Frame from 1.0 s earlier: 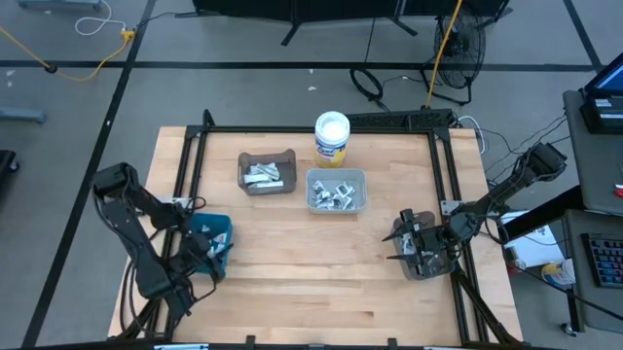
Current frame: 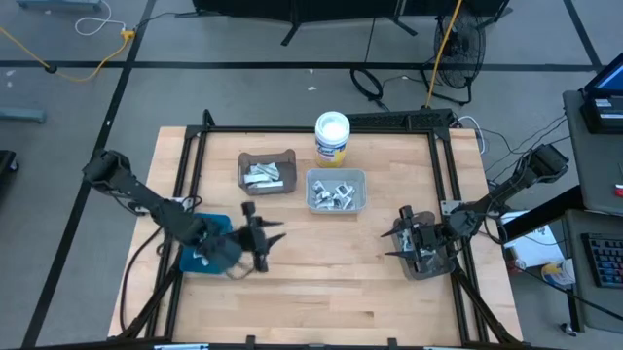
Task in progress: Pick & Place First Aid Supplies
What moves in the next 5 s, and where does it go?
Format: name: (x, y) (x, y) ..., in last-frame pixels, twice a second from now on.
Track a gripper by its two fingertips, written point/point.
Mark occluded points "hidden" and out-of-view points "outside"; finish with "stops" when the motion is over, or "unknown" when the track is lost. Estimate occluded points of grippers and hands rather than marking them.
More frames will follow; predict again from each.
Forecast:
robot's left gripper: (285, 224)/(287, 234) (267, 201)/(269, 210) (249, 189)/(251, 198) (254, 186)/(256, 194) (246, 183)/(247, 192) (241, 185)/(242, 194) (244, 196)/(244, 204) stops
robot's right gripper: (385, 253)/(381, 237) (386, 252)/(382, 236) (381, 241)/(379, 225) (377, 213)/(377, 198) (397, 209)/(397, 193) (397, 210)/(397, 194) (398, 222)/(395, 206) (394, 225)/(391, 210) stops

